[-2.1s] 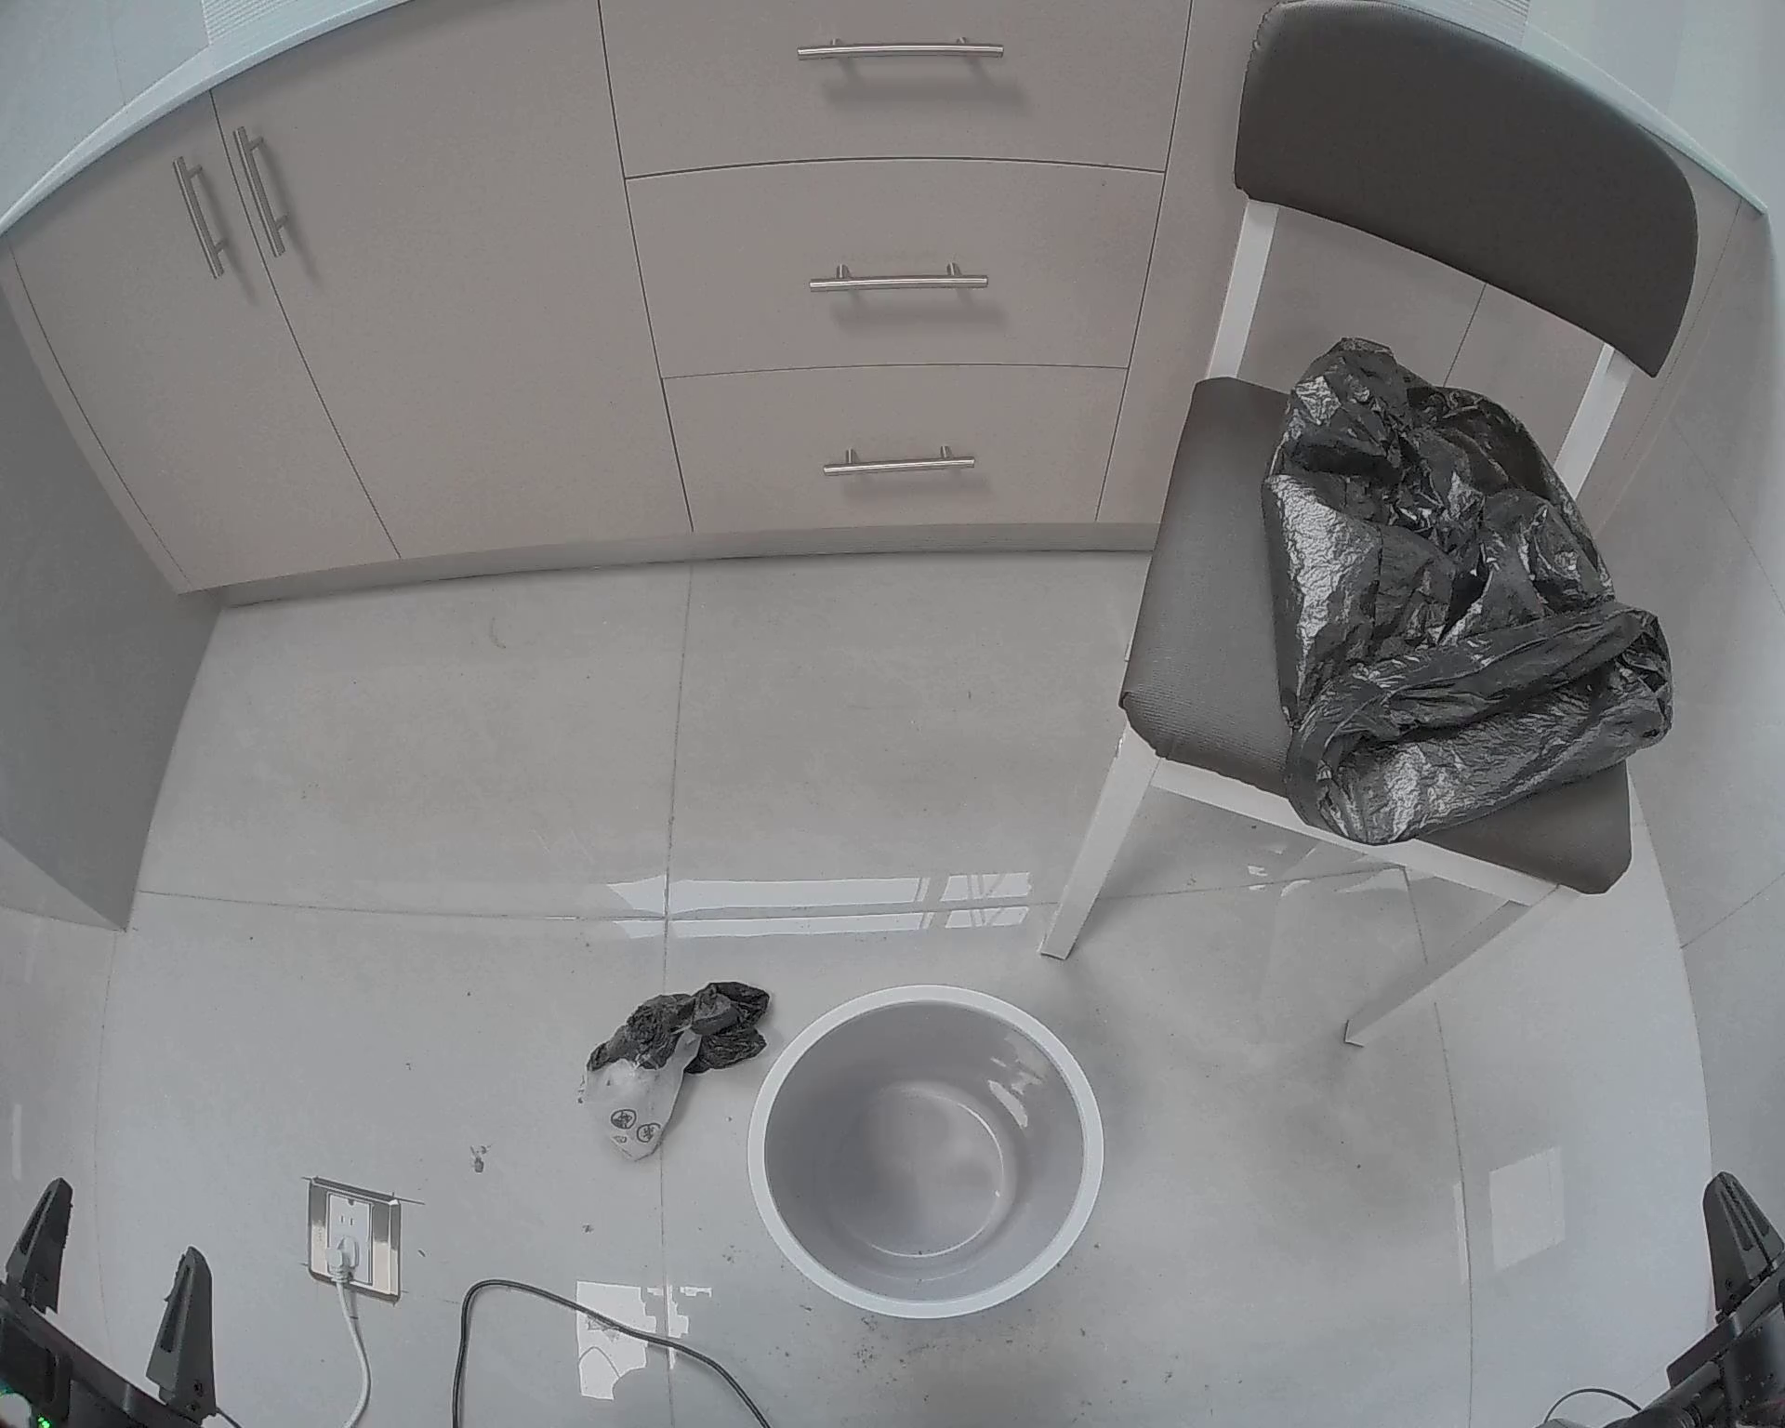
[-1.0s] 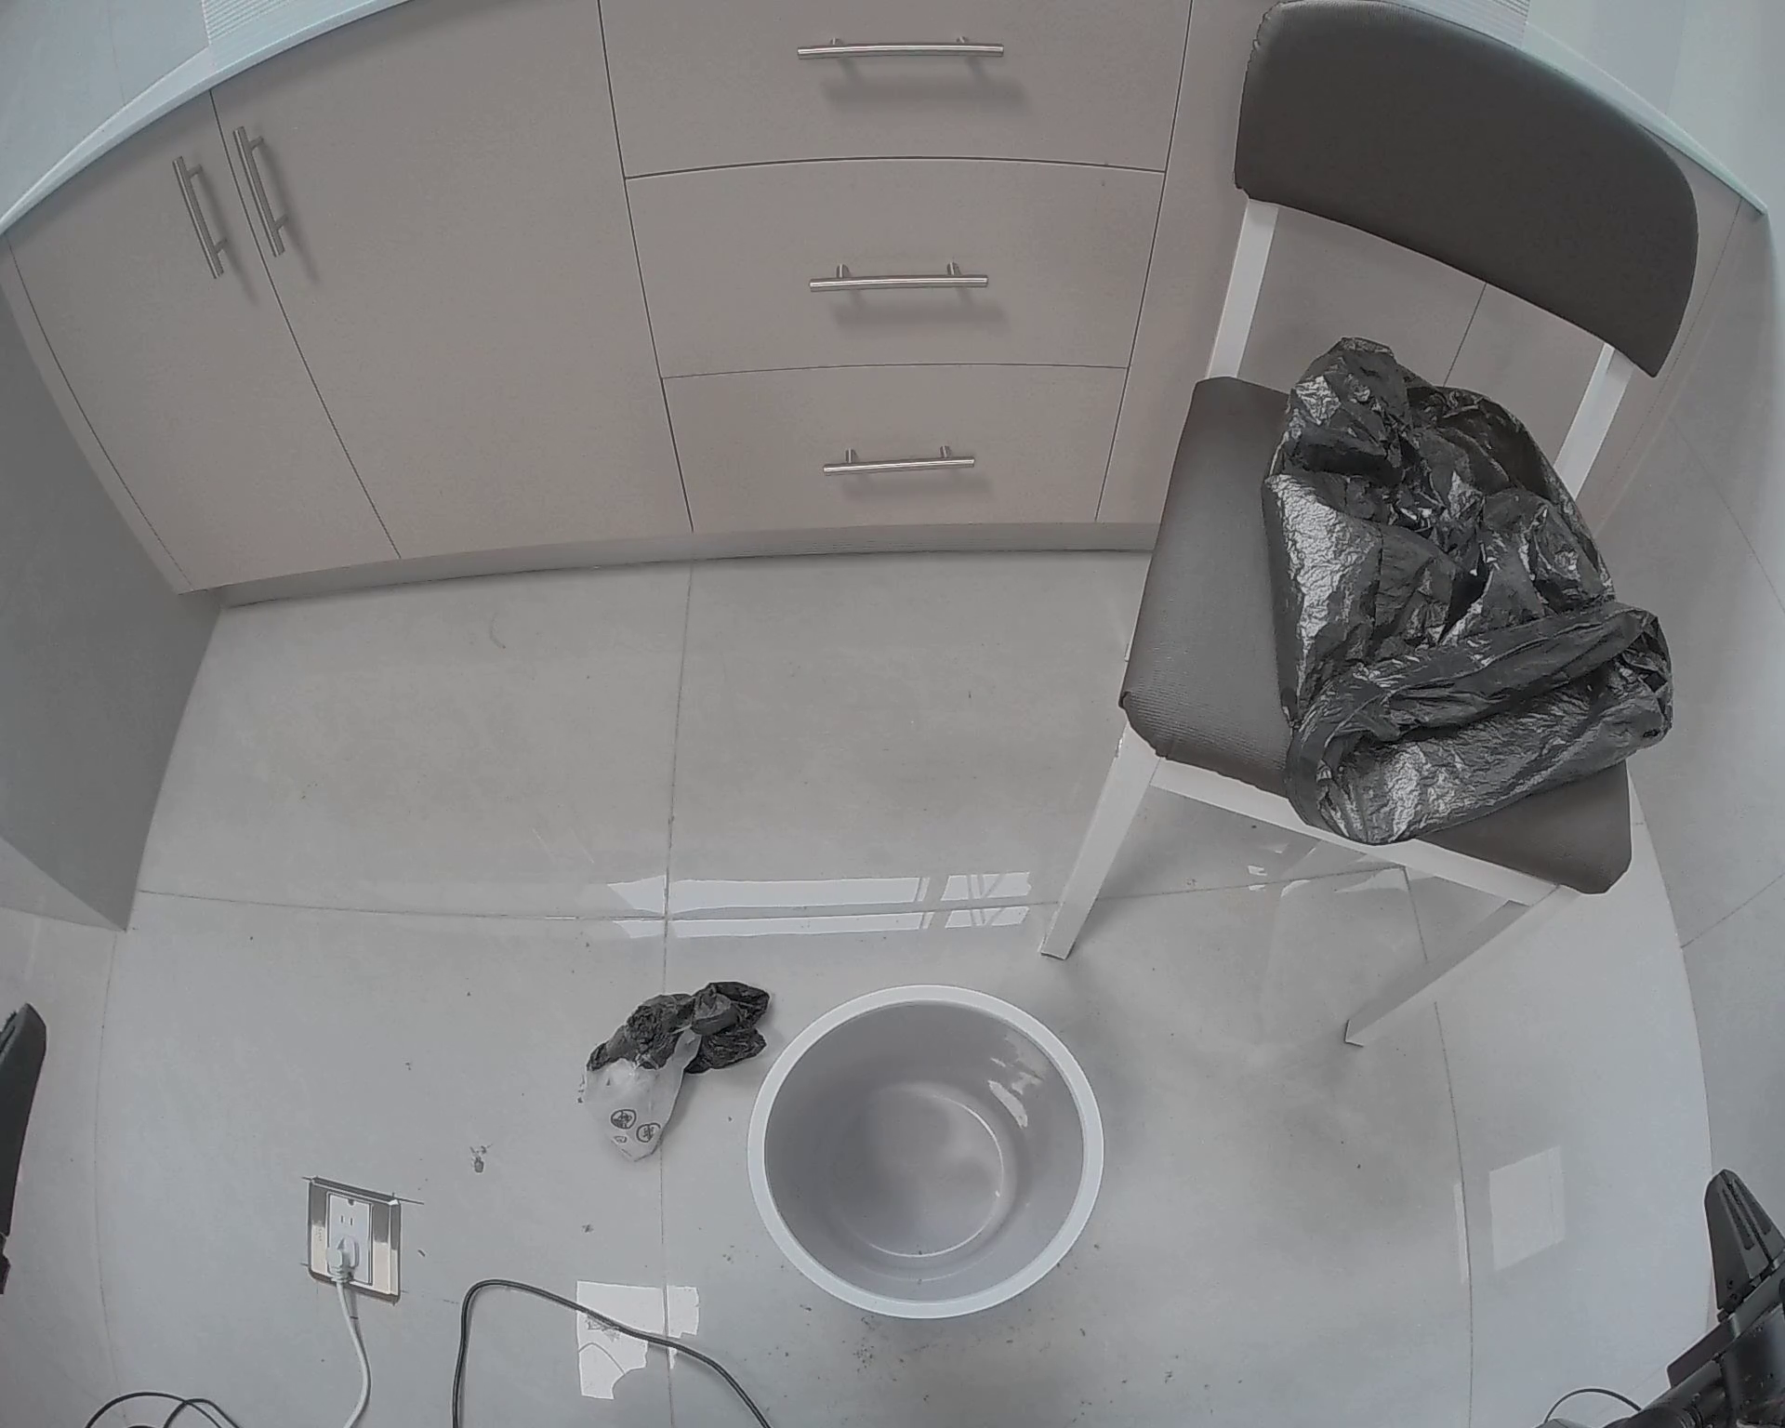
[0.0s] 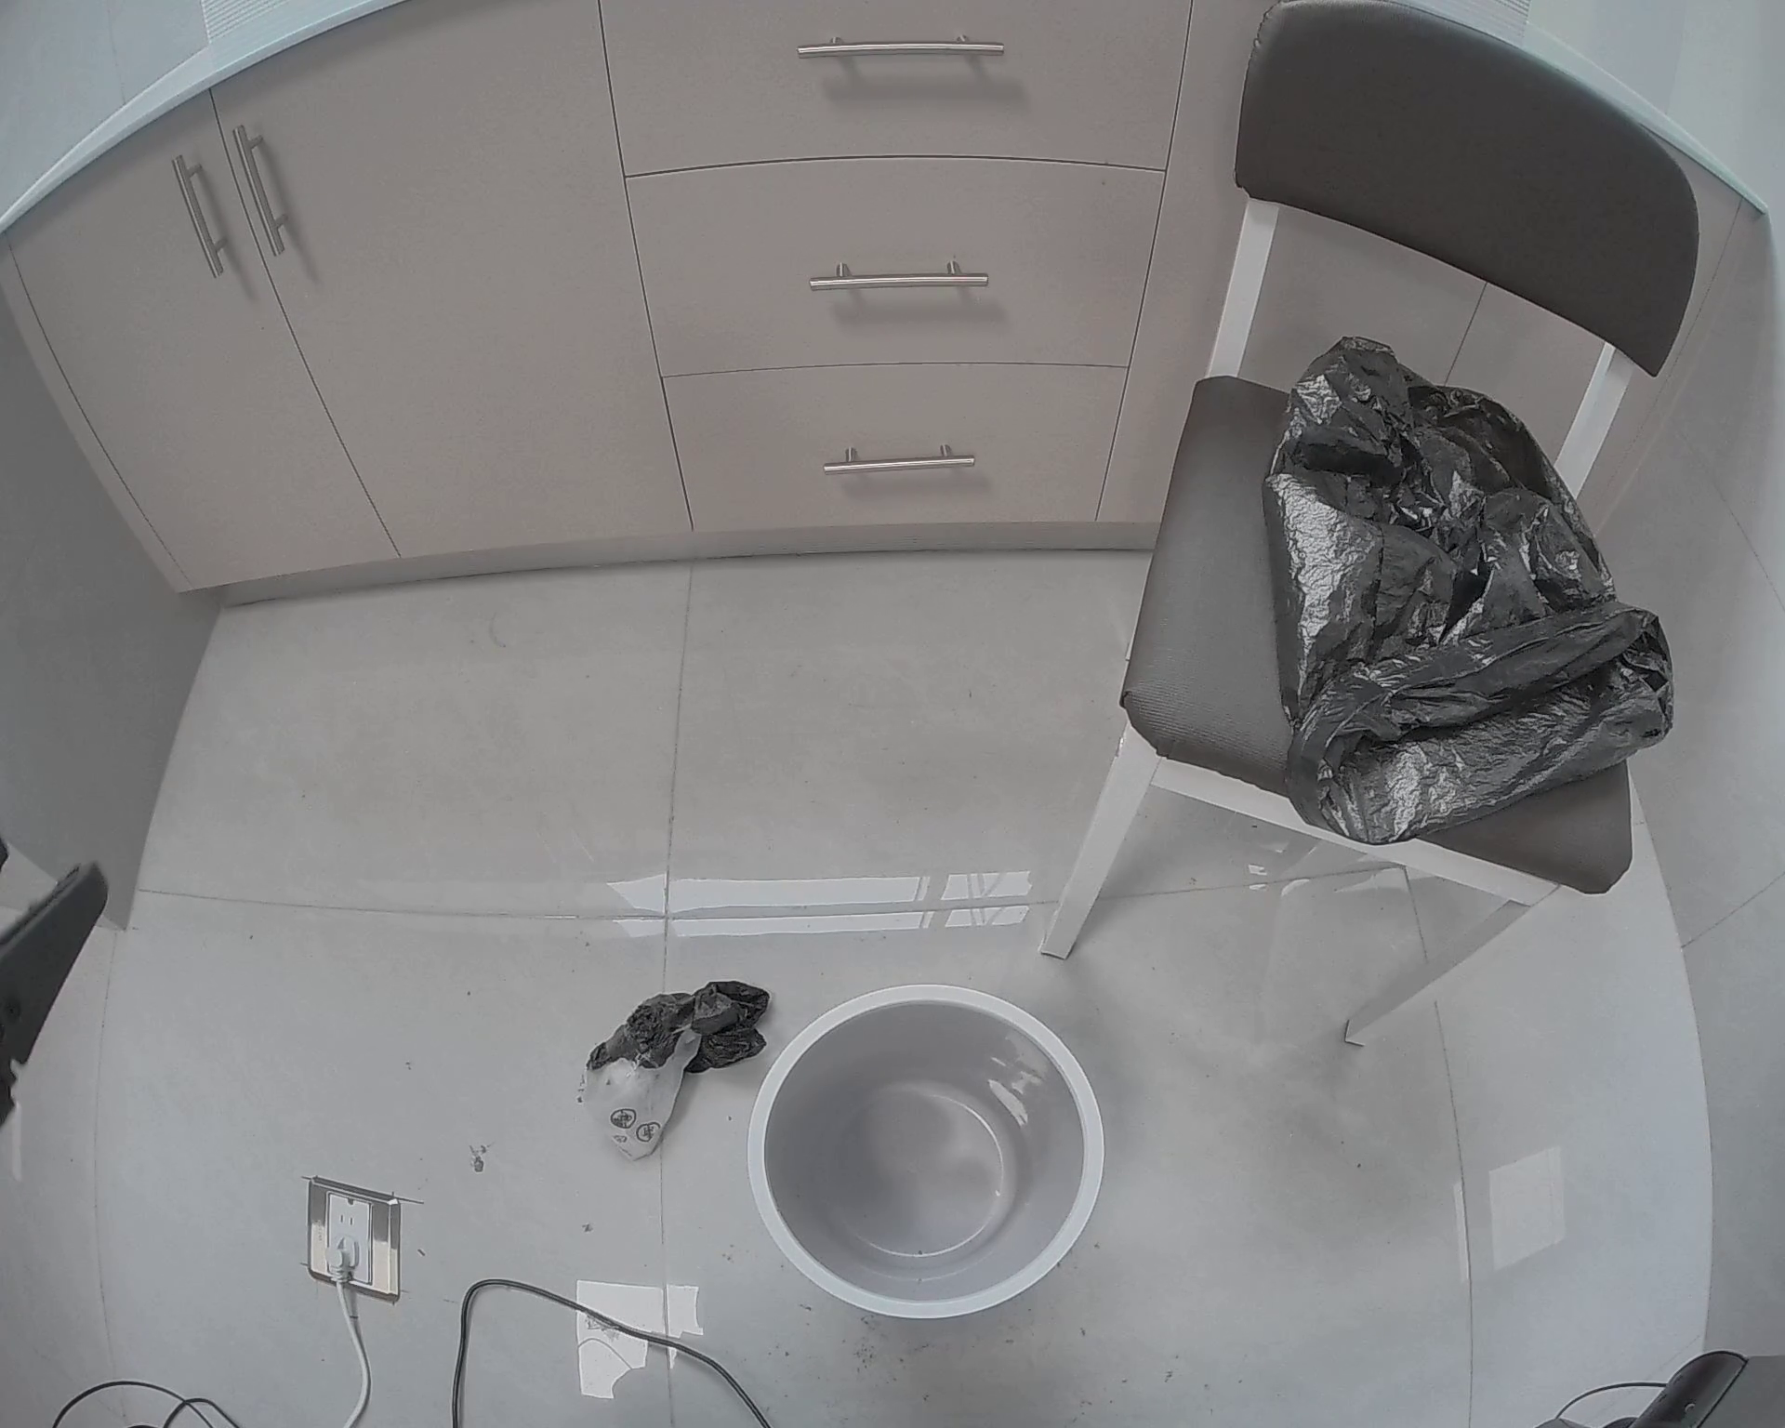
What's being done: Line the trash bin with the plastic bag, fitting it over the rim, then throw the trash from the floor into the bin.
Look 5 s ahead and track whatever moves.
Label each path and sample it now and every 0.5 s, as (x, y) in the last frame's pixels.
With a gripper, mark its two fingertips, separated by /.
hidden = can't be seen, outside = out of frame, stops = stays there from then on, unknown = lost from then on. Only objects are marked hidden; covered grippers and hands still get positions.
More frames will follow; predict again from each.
robot's left gripper: (8, 850)/(99, 878) (268, 544)/(427, 539) (500, 481)/(687, 486) (562, 557)/(756, 581) (480, 610)/(672, 633) (454, 621)/(645, 639) (454, 623)/(644, 640) (458, 616)/(649, 631) (458, 627)/(650, 646) stops
robot's right gripper: outside (1669, 582)/(1673, 586) (1638, 596)/(1642, 600) (1613, 596)/(1617, 601) (1624, 531)/(1629, 535) (1715, 580)/(1720, 582) (1704, 655)/(1708, 657) (1676, 672)/(1679, 676) (1716, 623)/(1725, 636) (1670, 665)/(1726, 734) (1650, 631)/(1696, 716)

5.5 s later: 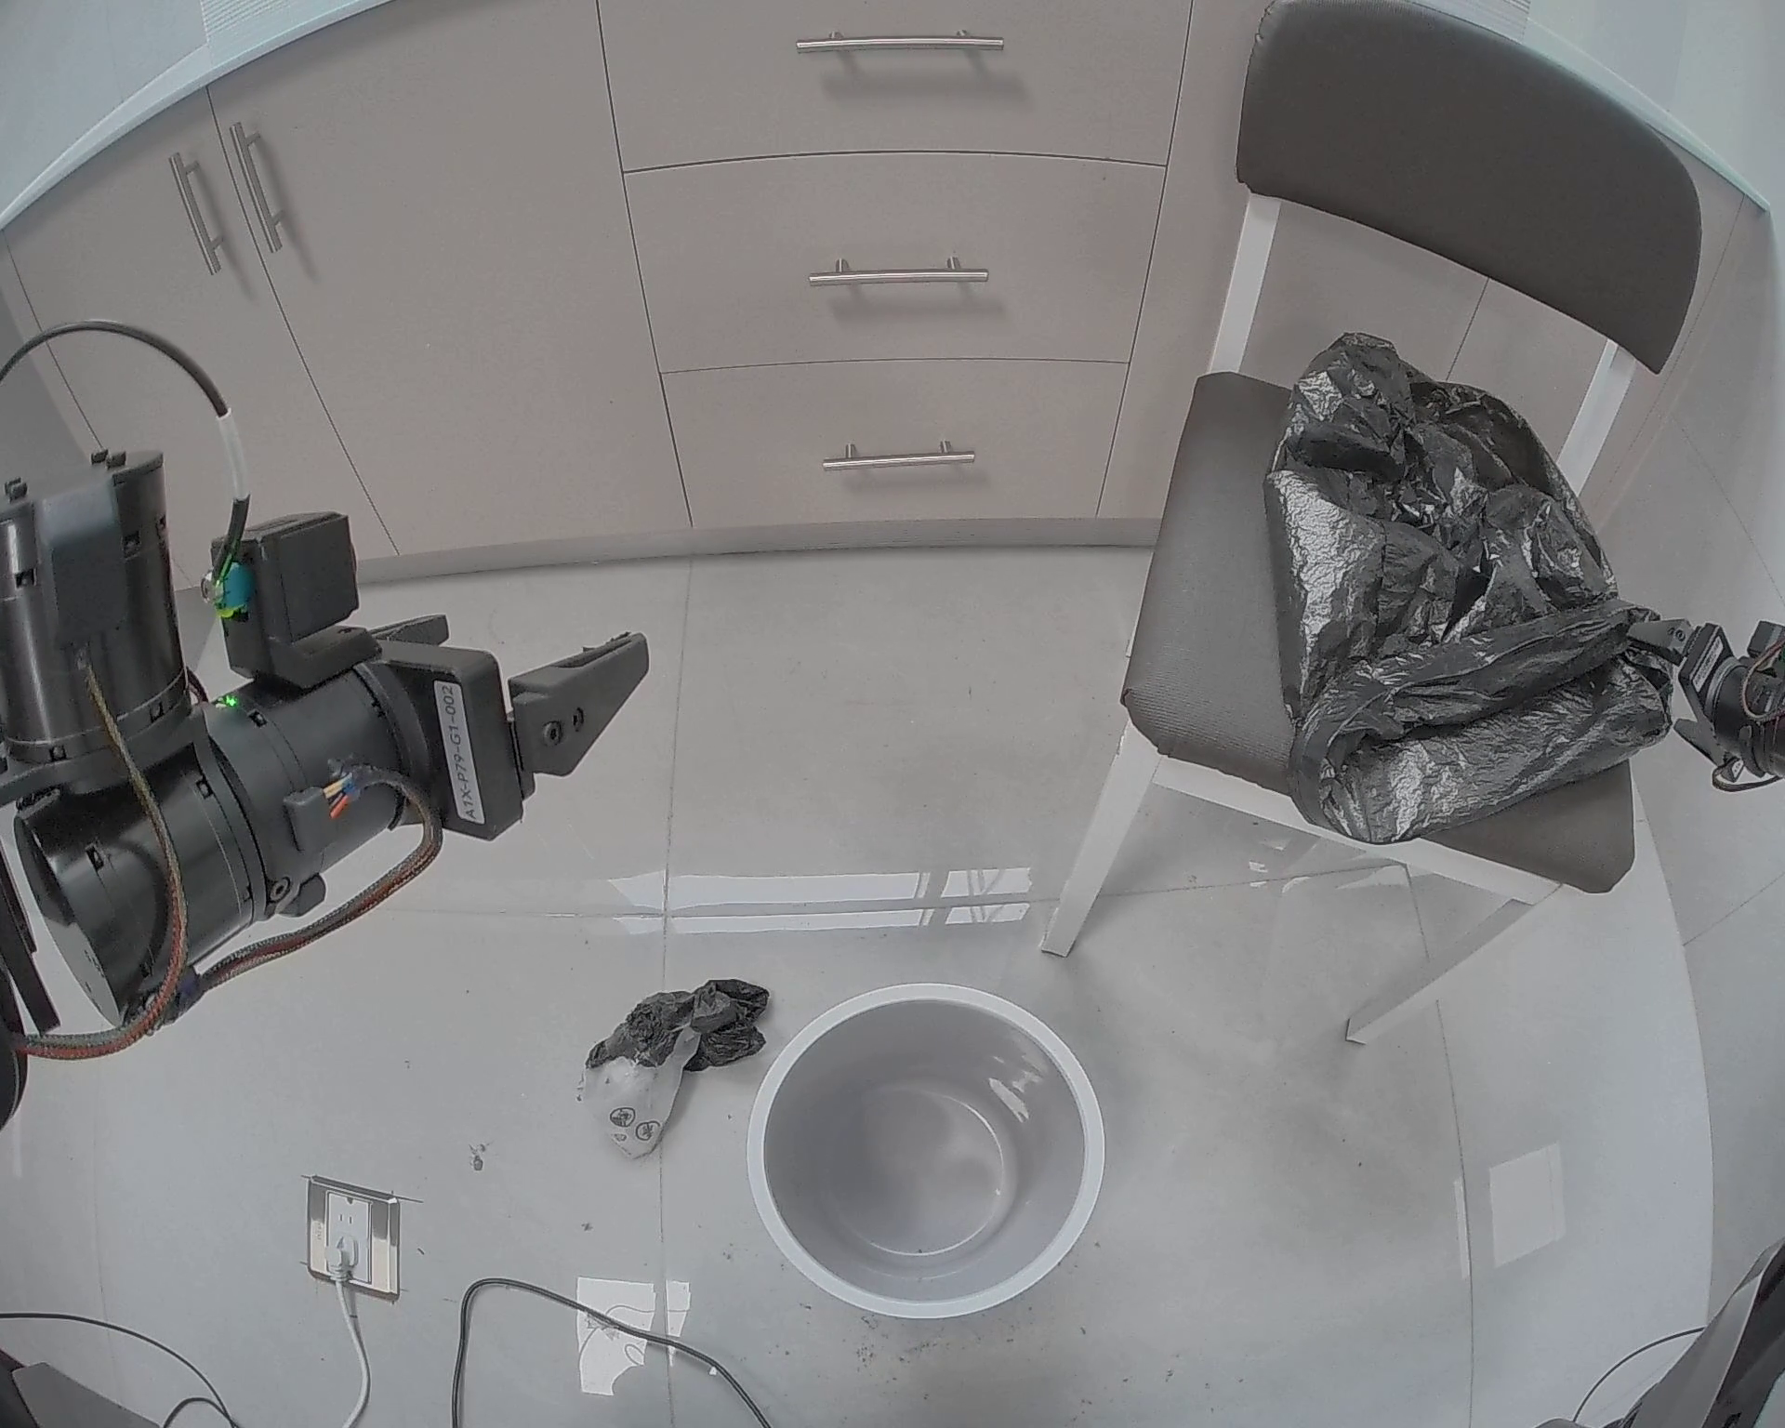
large black plastic bag: (1450, 602) (1446, 601) (1442, 600) (1438, 598) (1413, 600) (1342, 612) (1285, 619) (1231, 584) (1163, 525) (1126, 524) (1096, 538)
robot's left gripper: (449, 638)/(639, 657) (448, 638)/(638, 658) (449, 645)/(639, 666) (452, 650)/(643, 674) (451, 638)/(642, 657) (459, 708)/(644, 749) (513, 829)/(692, 900) (573, 753)/(778, 776) (744, 852)/(959, 886) (807, 896)/(1025, 944) (874, 926)/(1079, 978)
robot's right gripper: (1636, 638)/(1682, 723) (1632, 655)/(1679, 738) (1605, 626)/(1649, 717) (1622, 654)/(1625, 658) (1636, 599)/(1638, 604) (1504, 522)/(1505, 529) (1443, 449)/(1445, 457) (1425, 362)/(1427, 371) (1315, 250)/(1317, 261) (1271, 252)/(1274, 263) (1258, 255)/(1262, 266)

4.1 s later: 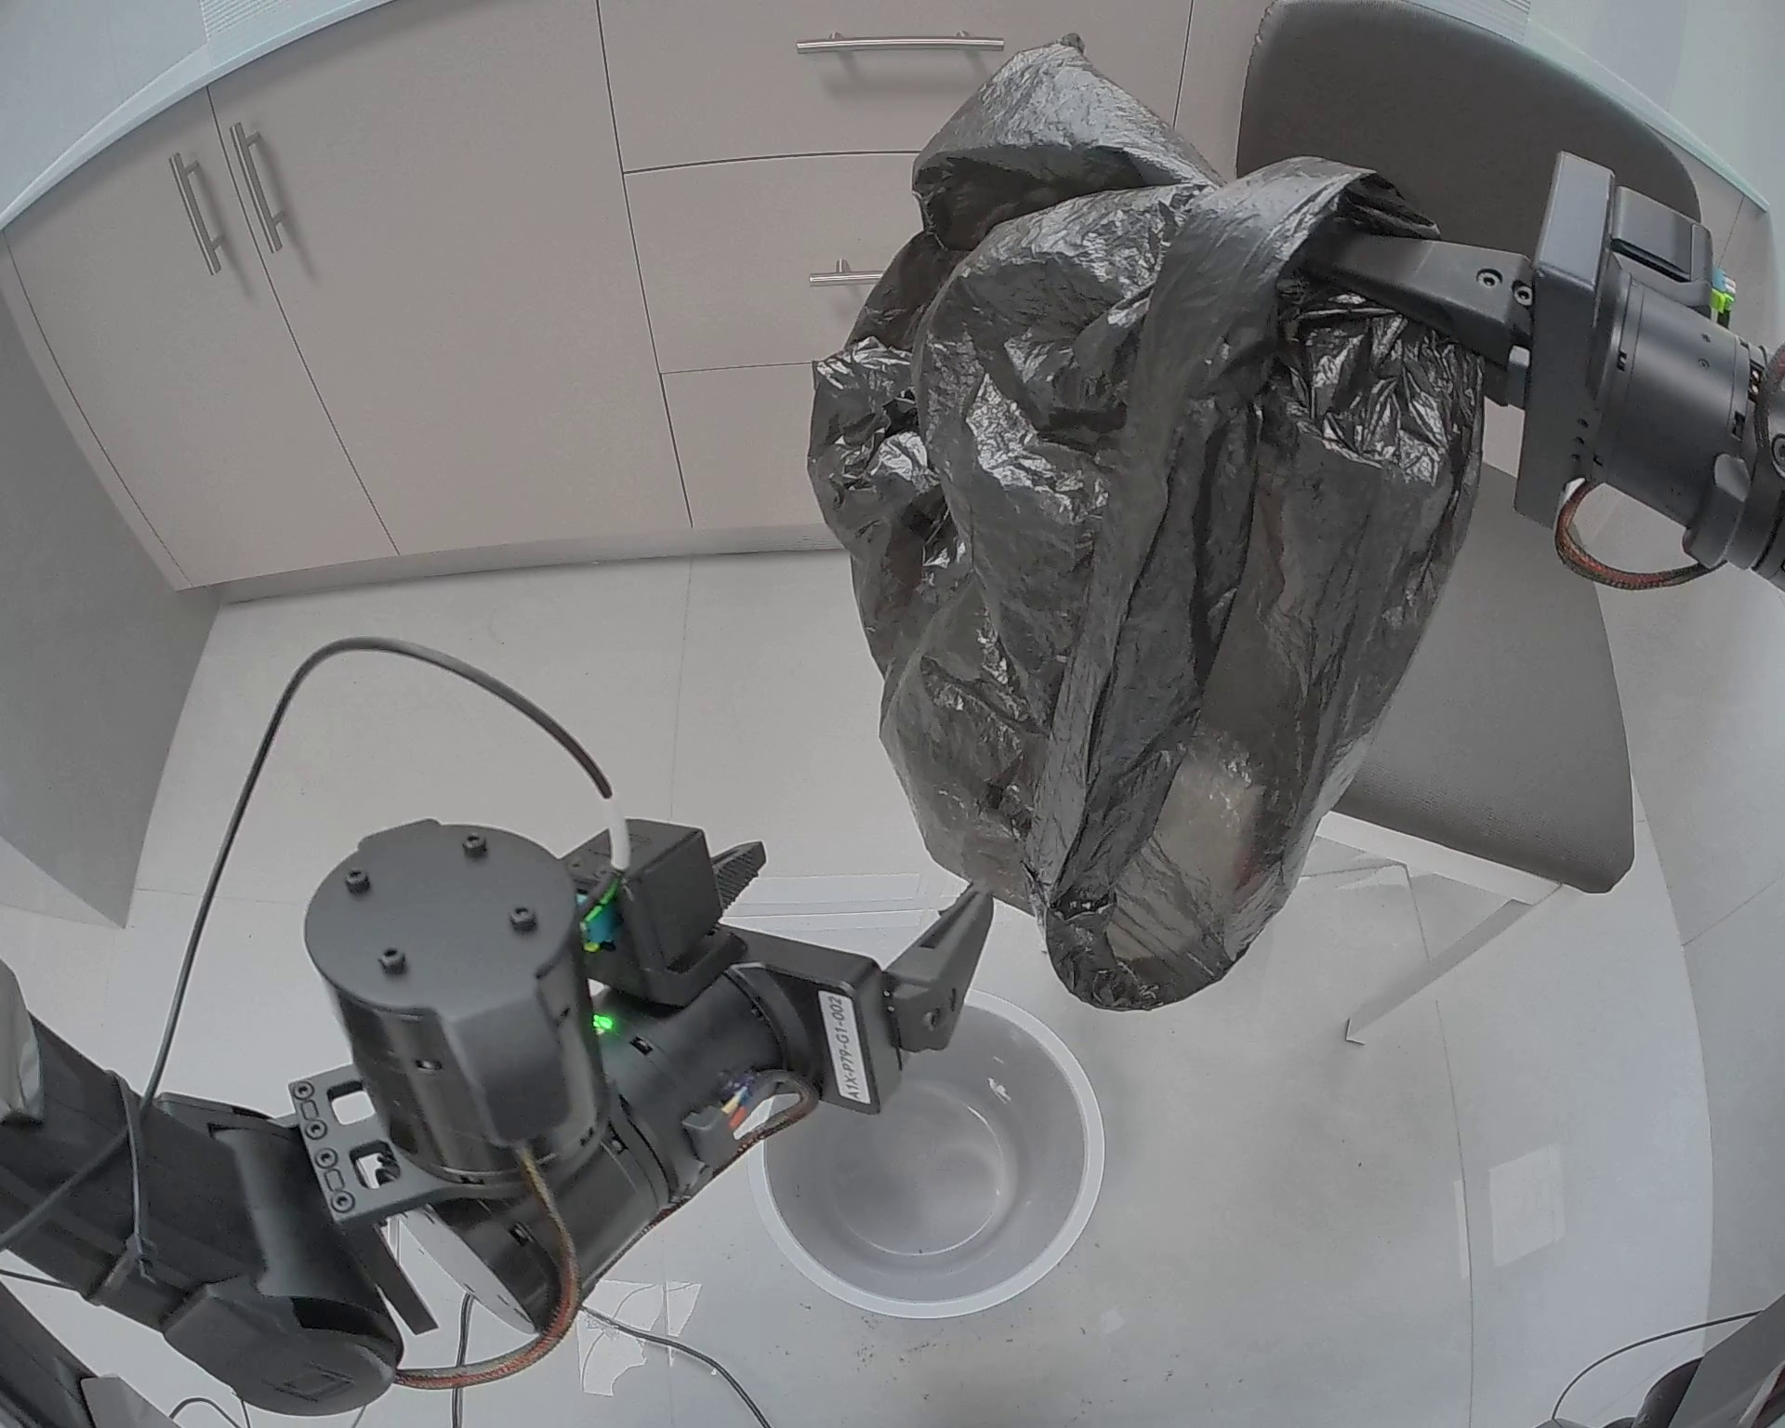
large black plastic bag: (1149, 513) (1120, 527) (1097, 535) (1099, 519) (1095, 507) (1090, 491) (1093, 555) (1050, 653) (1074, 741) (1089, 814) (1060, 925)
robot's left gripper: (765, 865)/(980, 901) (821, 911)/(1037, 964) (880, 925)/(1081, 974) (901, 908)/(1090, 948) (893, 879)/(1081, 915) (885, 856)/(1071, 888) (972, 909)/(981, 911) (914, 896)/(924, 898) (804, 917)/(814, 917) (835, 971)/(843, 969) (804, 1060)/(811, 1060)
robot's right gripper: (1300, 244)/(1303, 254) (1266, 256)/(1269, 266) (1259, 254)/(1263, 265) (1268, 256)/(1271, 267) (1270, 275)/(1273, 286) (1275, 278)/(1278, 290) (1276, 311)/(1279, 322) (1258, 463)/(1261, 472) (1314, 600)/(1318, 607) (1347, 670)/(1352, 677) (1255, 874)/(1261, 877)

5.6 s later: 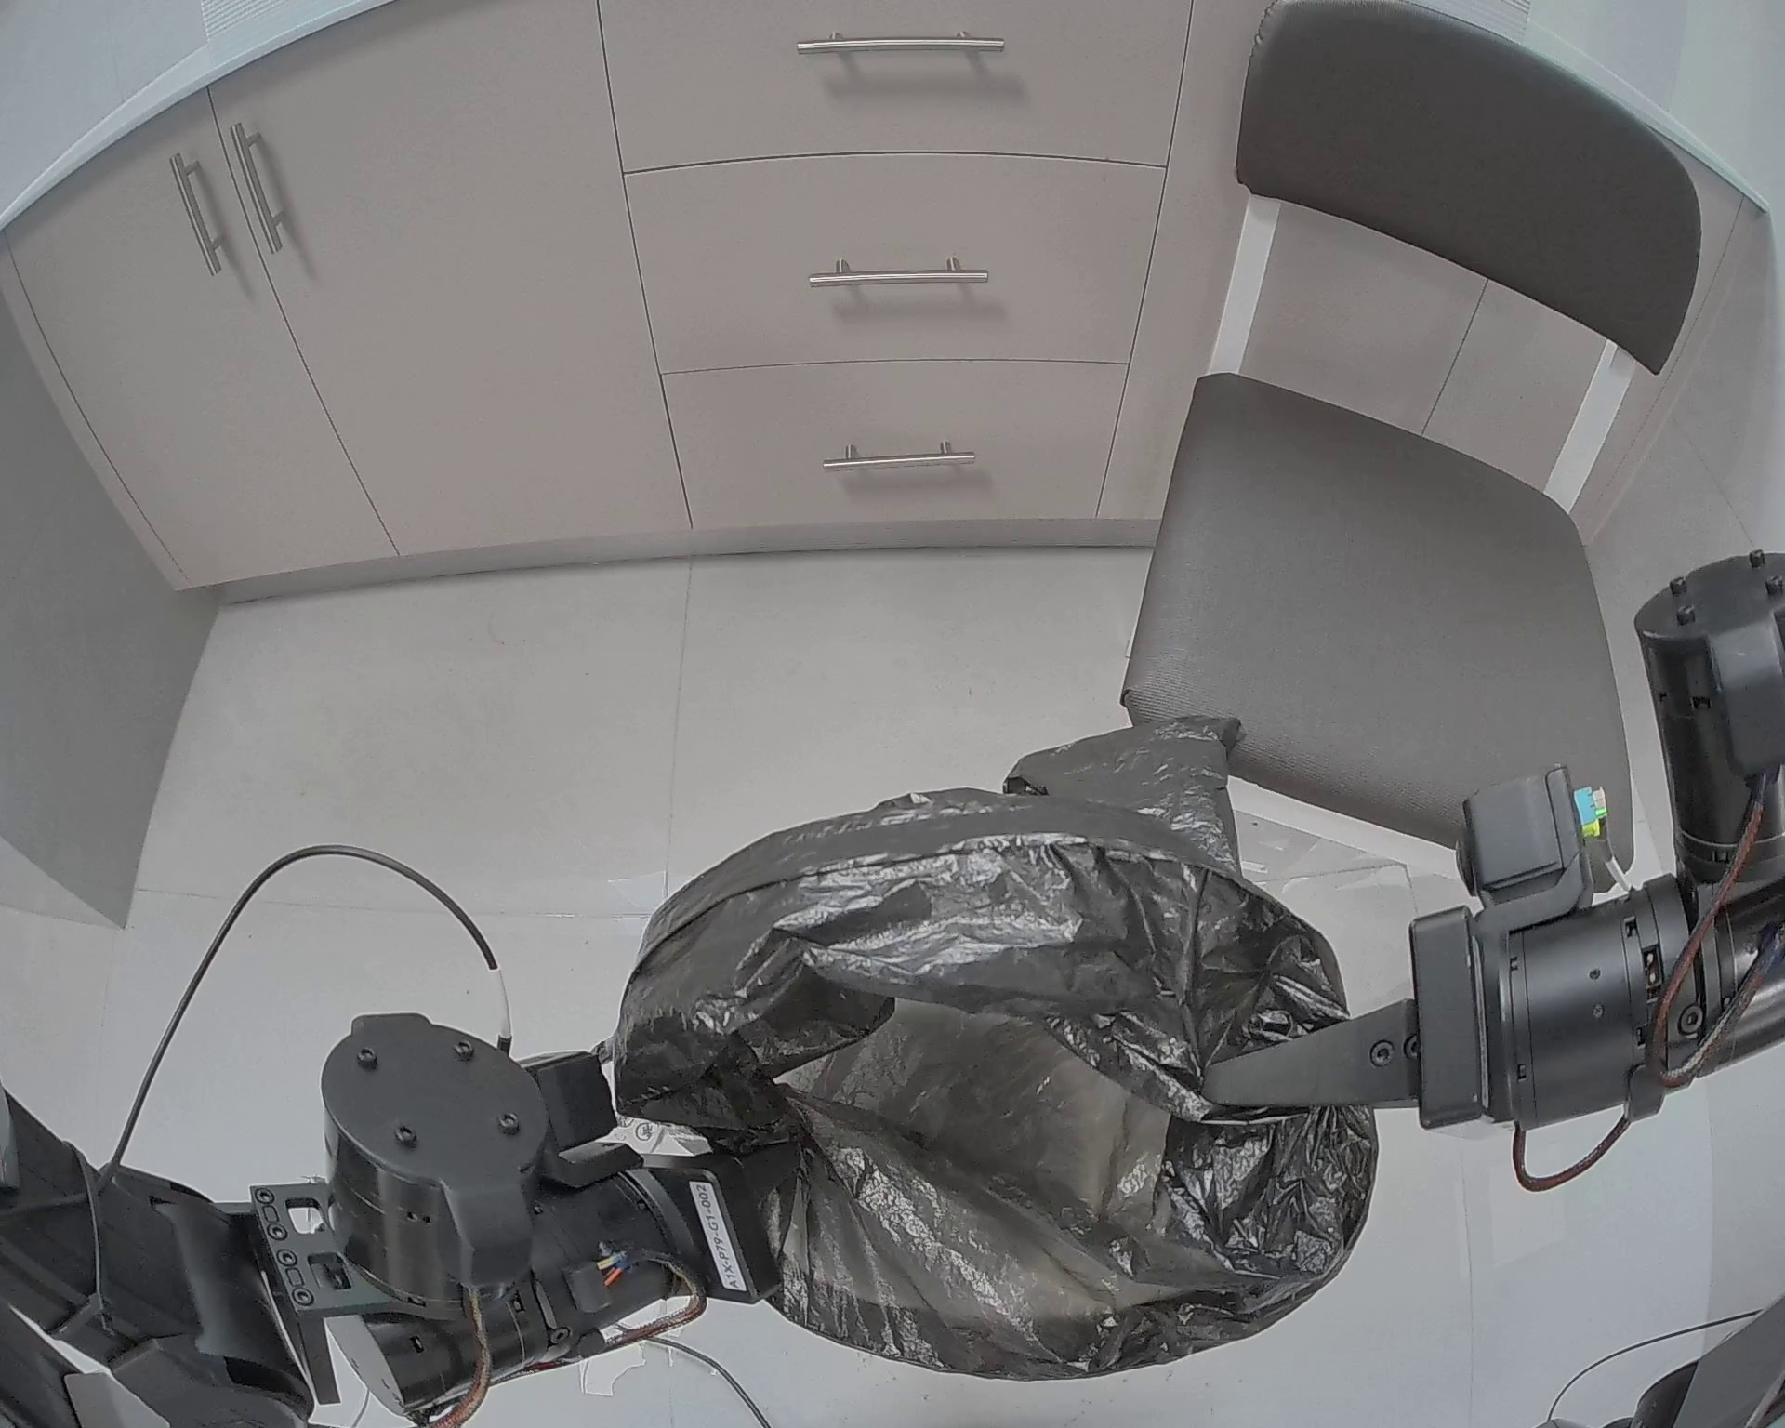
large black plastic bag: (1015, 1071) (1066, 1107) (1087, 1173) (1031, 1203) (950, 1186) (934, 1138) (963, 1094) (996, 1063) (973, 1096) (957, 1160) (934, 1171)
robot's left gripper: (787, 1156)/(794, 1156) (885, 1171)/(892, 1172) (912, 1278)/(920, 1279) (867, 1276)/(874, 1277) (784, 1256)/(791, 1256) (768, 1172)/(775, 1173) (822, 1145)/(828, 1146) (850, 1155)/(856, 1155) (809, 1188)/(815, 1189) (772, 1238)/(779, 1239) (743, 1247)/(749, 1248)
robot's right gripper: (1209, 1083)/(1215, 1085) (1246, 1118)/(1252, 1119) (1262, 1204)/(1268, 1205) (1190, 1206)/(1196, 1207) (1087, 1206)/(1095, 1207) (1061, 1135)/(1069, 1137) (1128, 1027)/(1136, 1029) (1141, 961)/(1148, 964) (1109, 1016)/(1116, 1018) (1090, 1112)/(1098, 1113) (1078, 1127)/(1085, 1127)

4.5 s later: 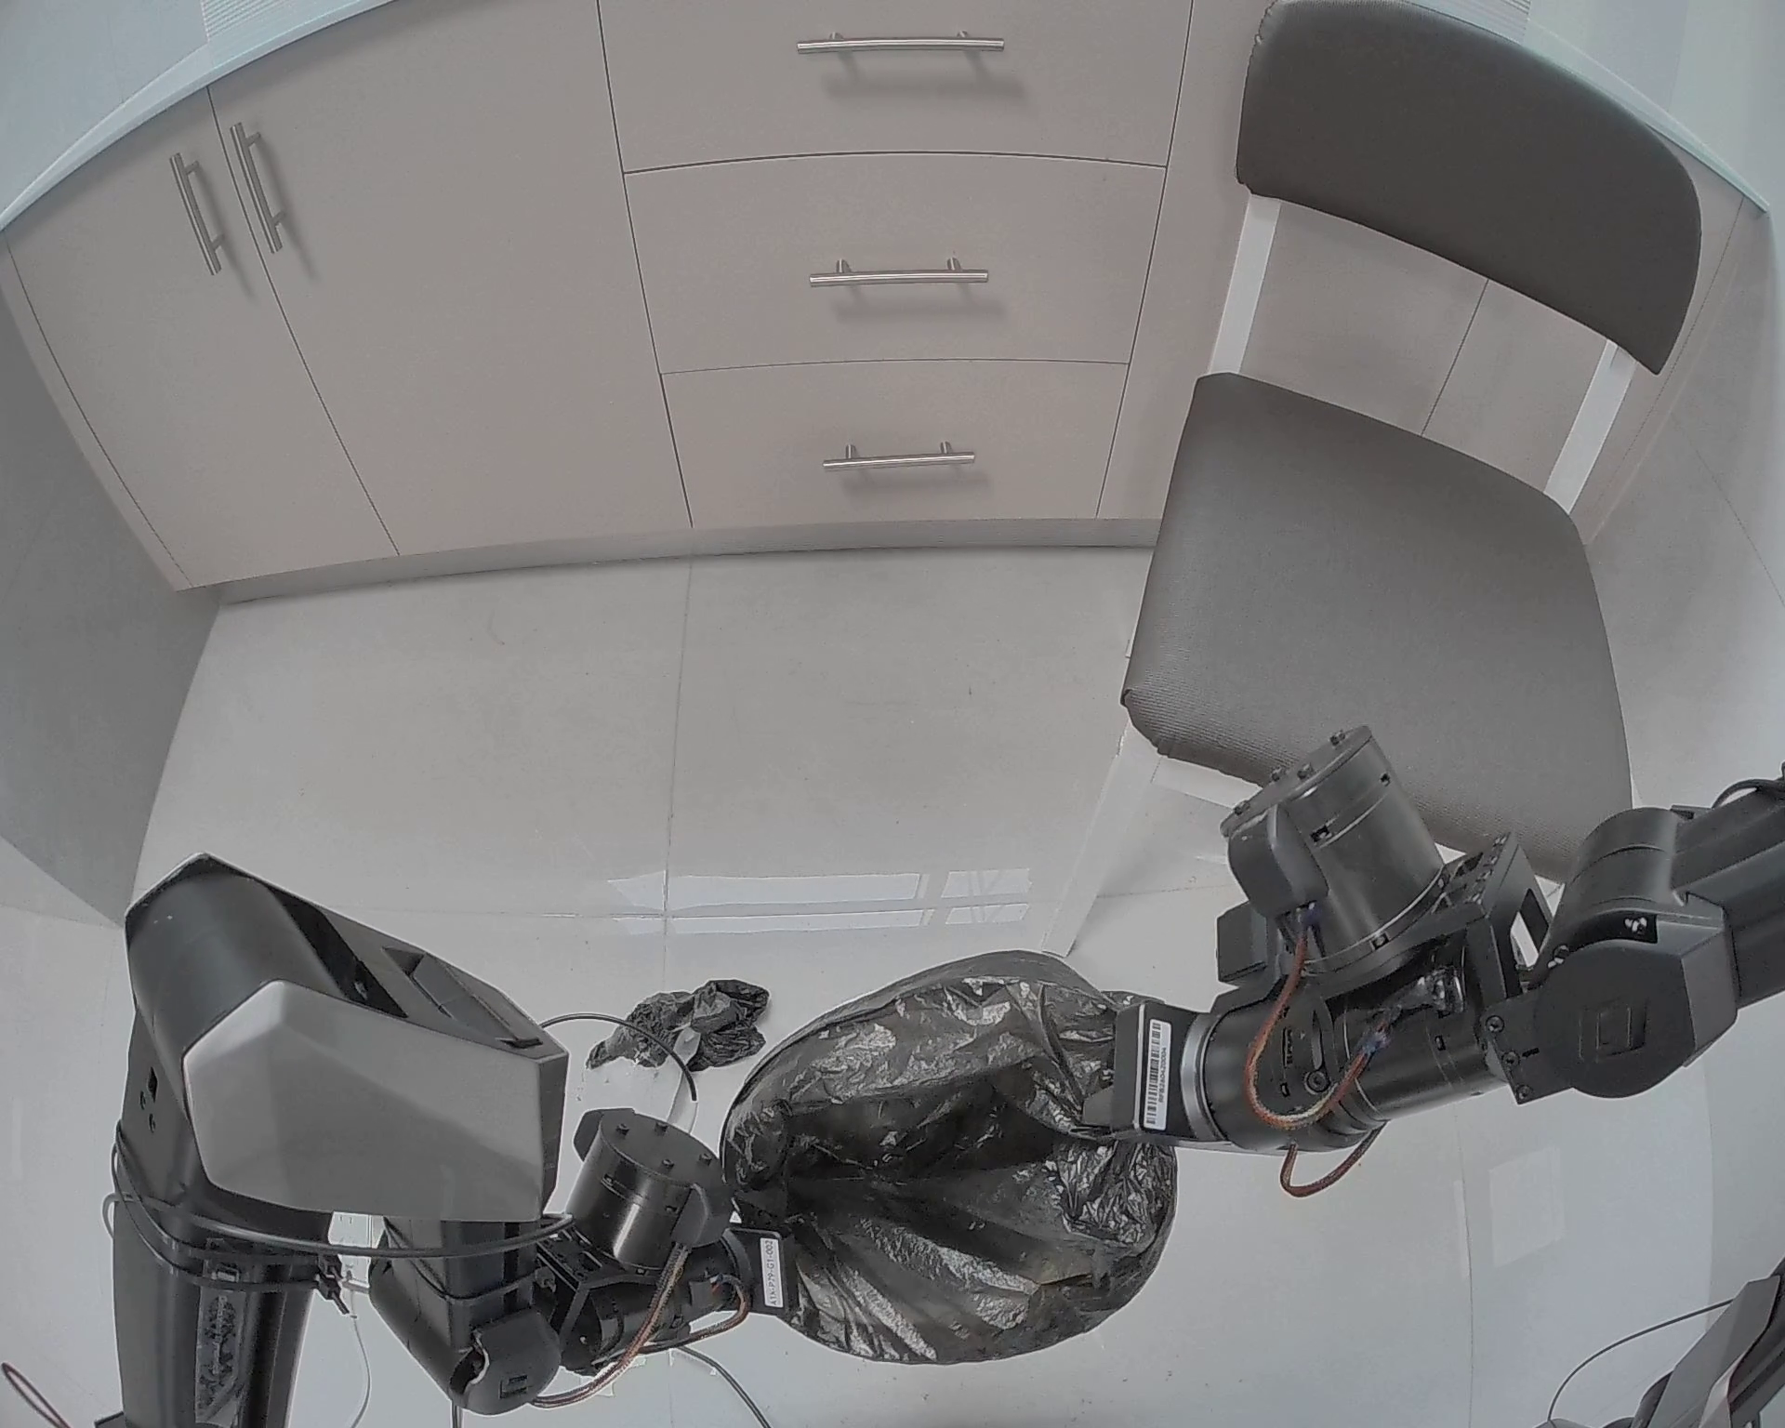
large black plastic bag: (957, 1160) (934, 1171) (912, 1197) (900, 1199) (895, 1189) (903, 1194) (902, 1172) (914, 1155) stops
robot's left gripper: (772, 1238)/(779, 1239) (743, 1247)/(749, 1248) (697, 1276)/(703, 1277) (690, 1271)/(696, 1272) (694, 1260)/(700, 1261) (692, 1268)/(697, 1270) (703, 1235)/(709, 1236) (713, 1205)/(718, 1207) stops
robot's right gripper: (1090, 1112)/(1098, 1113) (1078, 1127)/(1085, 1127) (1047, 1176)/(1055, 1176) (1069, 1227)/(1077, 1227) (1040, 1199)/(1048, 1198) (1073, 1209)/(1081, 1209) (1068, 1185)/(1075, 1184) (1086, 1139)/(1093, 1138) (1040, 1152)/(1156, 1138) (993, 1073)/(1146, 1065) (905, 954)/(1055, 963)

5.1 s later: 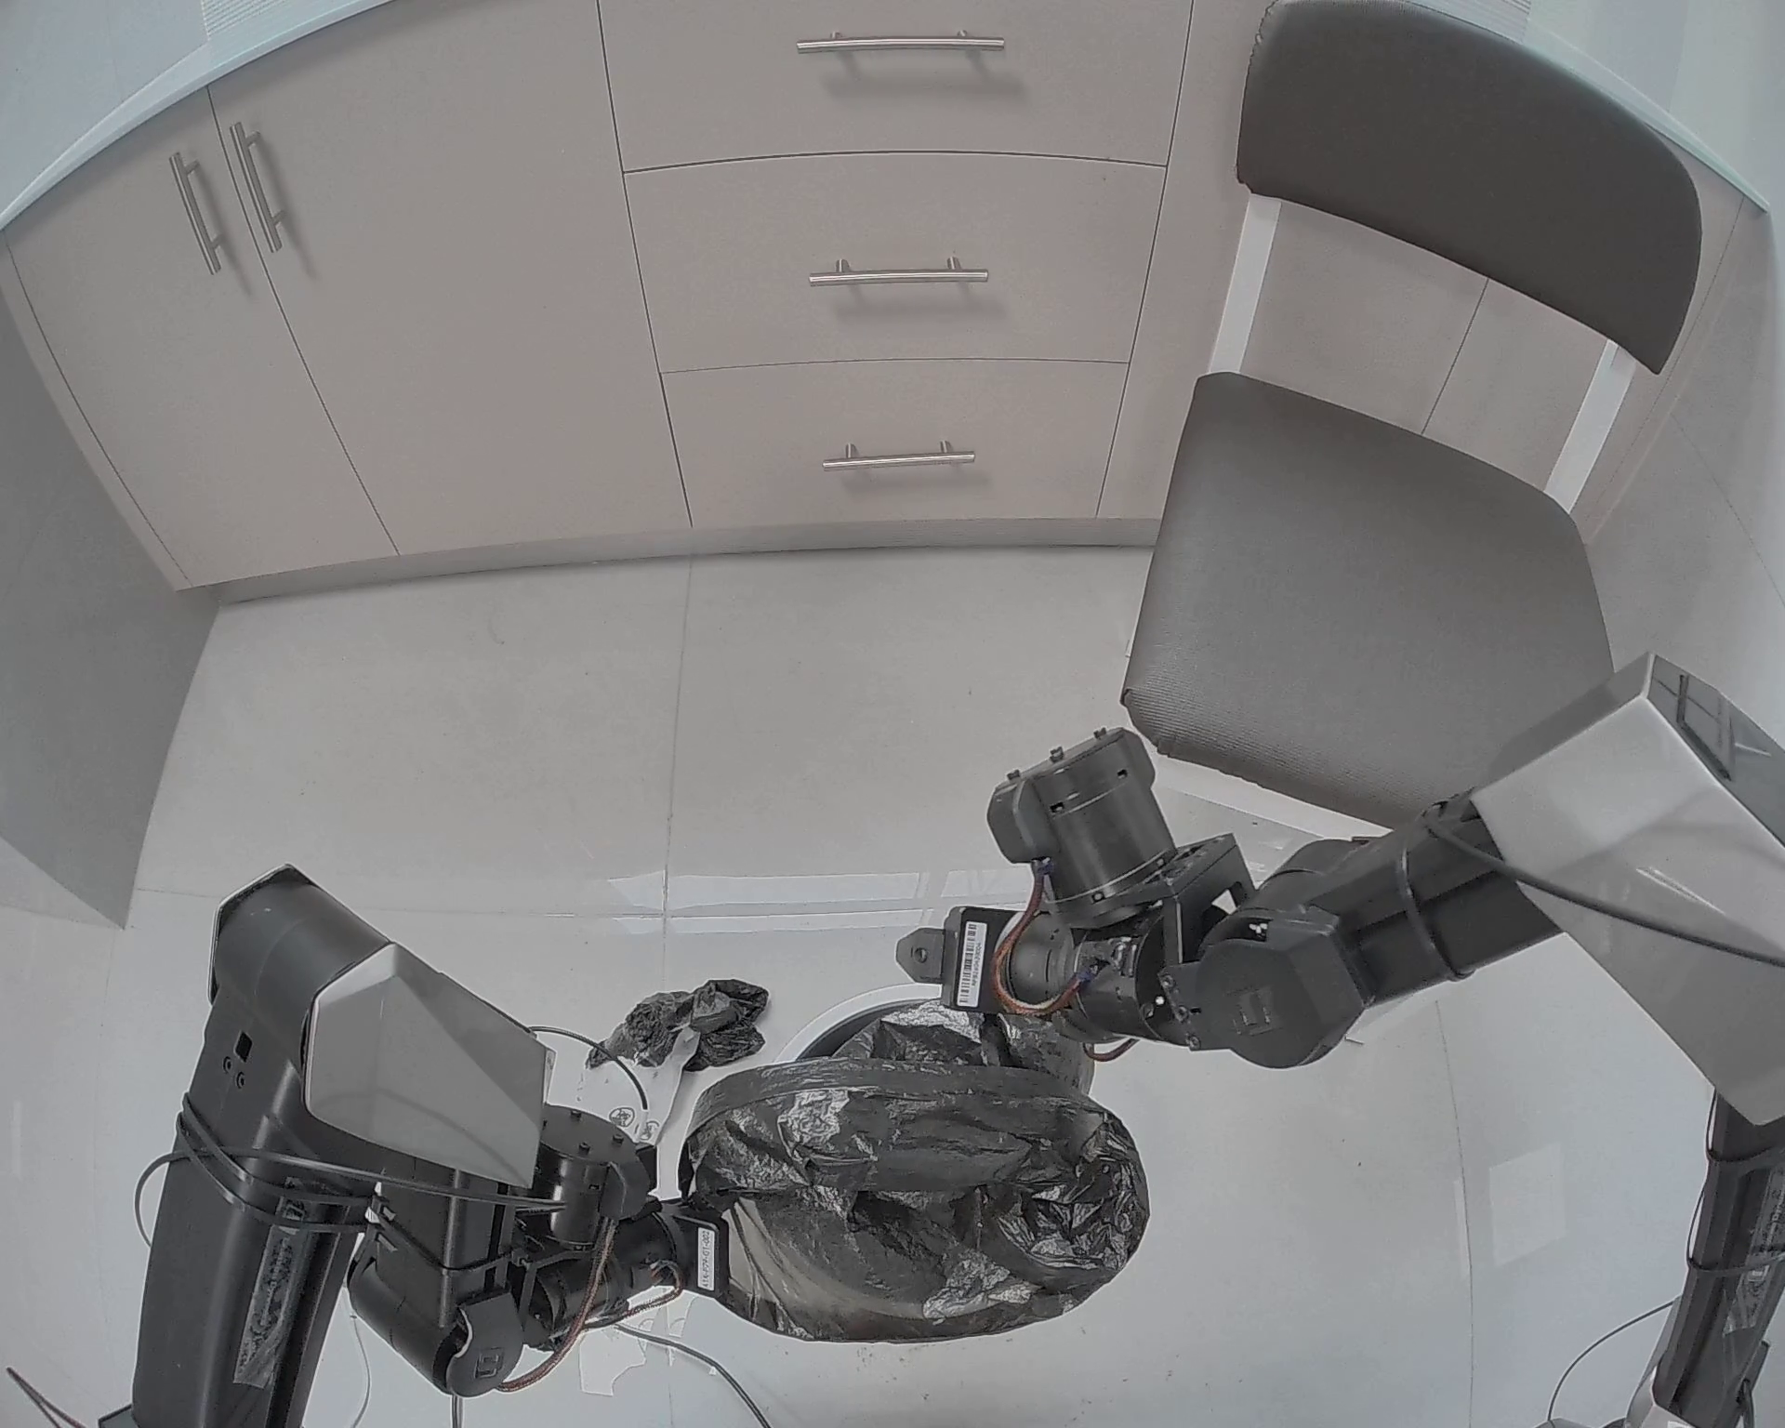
large black plastic bag: (920, 1166) (920, 1166) (920, 1166) (920, 1173) (920, 1181) (922, 1185) (923, 1185) (923, 1185) (921, 1194) (918, 1208) (918, 1209)
robot's right gripper: (907, 949)/(1055, 959) (1028, 914)/(1034, 915) (1103, 954)/(1109, 954) (1050, 1041)/(1055, 1041) (995, 1083)/(1001, 1083) (988, 1016)/(995, 1016) (1010, 947)/(1017, 947) (1046, 931)/(1052, 931) (1054, 1002)/(1059, 1002) (990, 1078)/(996, 1078) (984, 1089)/(989, 1089)

